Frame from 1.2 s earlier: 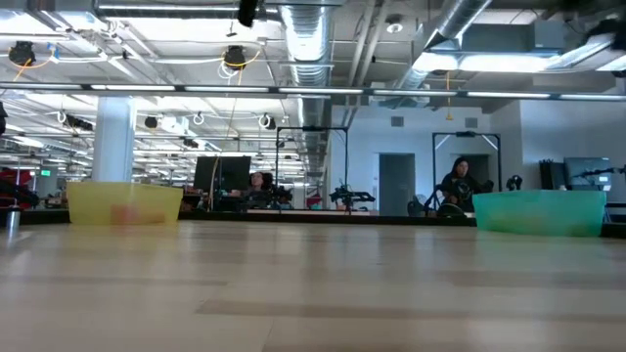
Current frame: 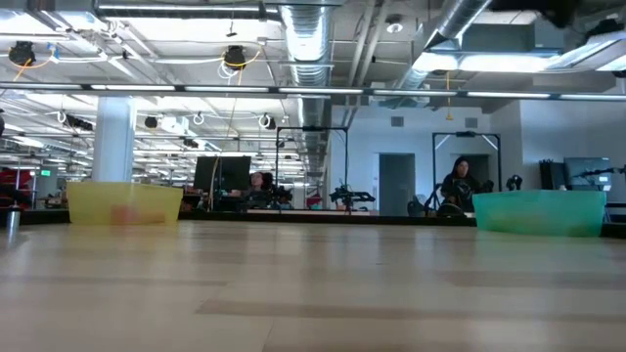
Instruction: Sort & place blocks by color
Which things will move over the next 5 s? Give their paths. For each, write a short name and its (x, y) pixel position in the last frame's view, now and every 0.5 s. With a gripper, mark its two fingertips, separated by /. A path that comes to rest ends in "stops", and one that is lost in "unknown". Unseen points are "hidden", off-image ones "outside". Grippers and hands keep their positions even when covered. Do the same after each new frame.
robot's left gripper: outside outside (224, 56)/(224, 55) (193, 60)/(193, 60) (174, 51)/(174, 51) (170, 63)/(170, 63) (171, 84)/(171, 84) (164, 87)/(164, 87) stops
robot's right gripper: outside/(505, 15) outside outside (459, 3)/(459, 4) (502, 43)/(502, 43) (491, 51)/(491, 51) (499, 87)/(498, 87) (496, 116)/(493, 118) stops

